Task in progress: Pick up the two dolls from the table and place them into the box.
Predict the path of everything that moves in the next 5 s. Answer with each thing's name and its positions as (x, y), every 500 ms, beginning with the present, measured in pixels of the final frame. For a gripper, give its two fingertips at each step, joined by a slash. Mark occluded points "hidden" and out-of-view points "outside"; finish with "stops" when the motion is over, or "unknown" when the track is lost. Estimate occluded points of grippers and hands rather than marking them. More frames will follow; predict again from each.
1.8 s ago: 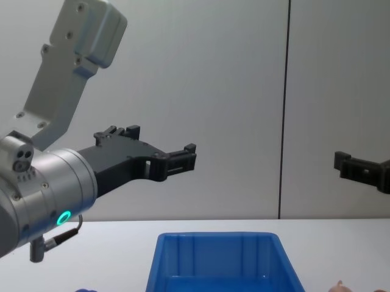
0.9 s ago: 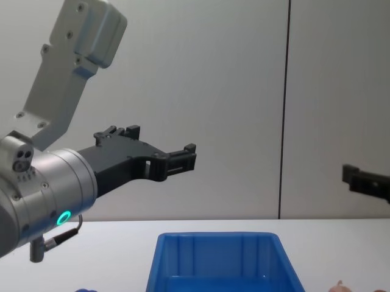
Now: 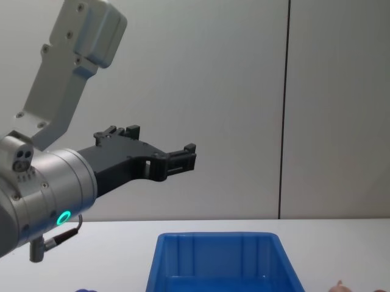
brown toy lion: (381, 291) (381, 291) (381, 291) (382, 283) (382, 275) (381, 254) (364, 191) (312, 181) (263, 238) hidden hidden
right gripper: outside outside outside outside outside (380, 266)/(388, 259) (353, 199)/(368, 192) (296, 184)/(313, 176) (250, 219)/(278, 206) (244, 236)/(285, 217) (272, 239)/(314, 220)

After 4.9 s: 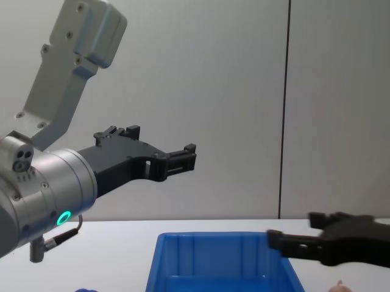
pink toy pig: (340, 289) (340, 289) (340, 289) (340, 289) (330, 288) (331, 285) (314, 240) (291, 186) (255, 199) (212, 274) (203, 288)
right gripper: (272, 239)/(314, 220) outside outside outside outside outside outside (292, 187)/(313, 181) (273, 196)/(300, 187) (252, 212)/(292, 195) (281, 207)/(323, 190)

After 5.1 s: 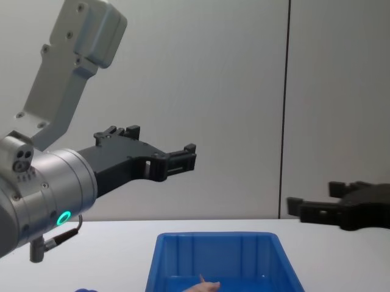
blue toy figure: (86, 291) (86, 291) (86, 291) (86, 291) hidden hidden hidden hidden (76, 266) (85, 225) (141, 194)
left gripper: (191, 151)/(135, 132) (186, 154)/(130, 135) (143, 187)/(82, 169) (116, 232)/(54, 214) (106, 263)/(48, 244) (107, 281)/(53, 262) (103, 283)/(56, 268) (99, 277)/(60, 264) (94, 271)/(64, 261) (99, 229)/(73, 220) (150, 194)/(128, 186)
right gripper: (292, 206)/(334, 190) (321, 206)/(362, 189) (330, 205)/(370, 188) (332, 205)/(373, 188) stops

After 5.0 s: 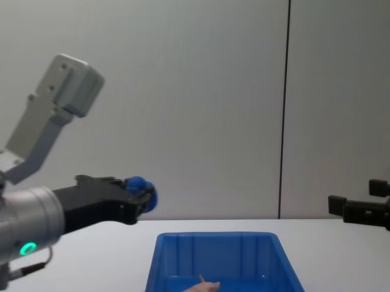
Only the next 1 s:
blue toy figure: (141, 194) (197, 263) hidden
left gripper: (150, 194)/(128, 186) (199, 203)/(168, 190) (213, 190)/(166, 174)

